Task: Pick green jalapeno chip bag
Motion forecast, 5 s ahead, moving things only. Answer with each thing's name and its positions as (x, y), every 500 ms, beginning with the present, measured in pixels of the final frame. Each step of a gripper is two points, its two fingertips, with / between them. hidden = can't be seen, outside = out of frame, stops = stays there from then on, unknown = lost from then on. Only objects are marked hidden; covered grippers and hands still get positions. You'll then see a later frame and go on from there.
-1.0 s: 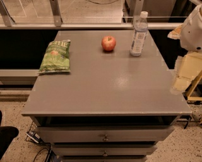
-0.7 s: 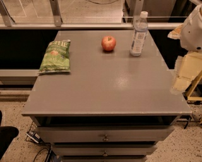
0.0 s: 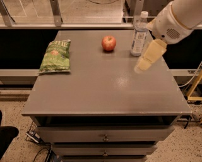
green jalapeno chip bag: (56, 57) (56, 57) (56, 57) (56, 57) (56, 57) (56, 57) (56, 57) (55, 57) (52, 56) stops
robot gripper with yellow fingers: (137, 71)/(140, 58) (104, 58)/(108, 48) (93, 53)/(97, 44) (86, 53)/(91, 44) (71, 57)/(76, 47) (54, 65)/(61, 54) (45, 71)/(53, 59) (40, 73)/(48, 61) (39, 72)/(46, 59) (40, 68)/(45, 60) (42, 64)/(45, 60)

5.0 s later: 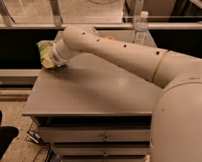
green jalapeno chip bag: (52, 54) (52, 54) (52, 54) (52, 54) (52, 54) (52, 54) (52, 54) (52, 54) (52, 54) (51, 54) (45, 51)
robot gripper with yellow fingers: (42, 64)/(45, 60) (42, 64)/(45, 60) (42, 64)/(45, 60) (43, 63)/(45, 60) (43, 63)/(45, 60) (43, 63)/(45, 60) (43, 63)/(45, 60) (43, 63)/(45, 60) (43, 63)/(45, 60) (42, 64)/(44, 60) (37, 62)/(39, 59)

